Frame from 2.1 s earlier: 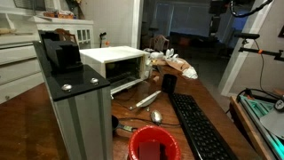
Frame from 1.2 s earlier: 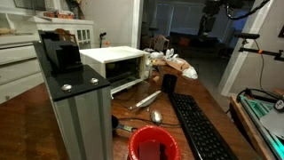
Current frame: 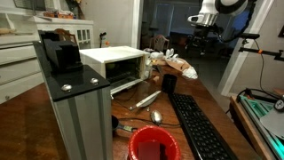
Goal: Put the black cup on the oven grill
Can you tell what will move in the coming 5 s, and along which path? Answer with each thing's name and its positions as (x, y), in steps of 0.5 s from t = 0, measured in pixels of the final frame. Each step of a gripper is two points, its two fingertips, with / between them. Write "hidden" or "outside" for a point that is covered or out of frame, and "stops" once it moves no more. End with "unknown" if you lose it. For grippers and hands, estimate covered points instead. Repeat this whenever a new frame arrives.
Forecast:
black cup: (169, 84) (169, 84) (169, 84) (169, 84) (169, 84) (169, 84) (169, 84) (169, 84) (169, 84) (170, 81) (172, 73)
gripper: (187, 54)/(198, 58) (185, 57)/(198, 61) (181, 64)/(195, 69) (176, 69)/(189, 73) (171, 71)/(183, 76) (171, 75)/(182, 79) (171, 77)/(181, 81) (171, 78)/(176, 81) (172, 79)/(174, 80) (172, 77)/(174, 78) (176, 70)/(179, 71)

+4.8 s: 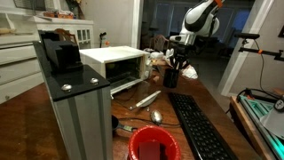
black cup: (171, 78) (172, 64) (165, 47) (154, 41) (144, 35) (138, 36) (135, 38) (131, 41) stops
gripper: (174, 74)/(177, 75) (177, 61)/(180, 62) (172, 43)/(175, 44) (163, 33)/(164, 33) (152, 33)/(153, 34) (145, 35)/(144, 36) (140, 38)/(139, 38) (139, 40)/(139, 41) (139, 41)/(139, 41) (139, 39)/(138, 40) (145, 31)/(145, 34)

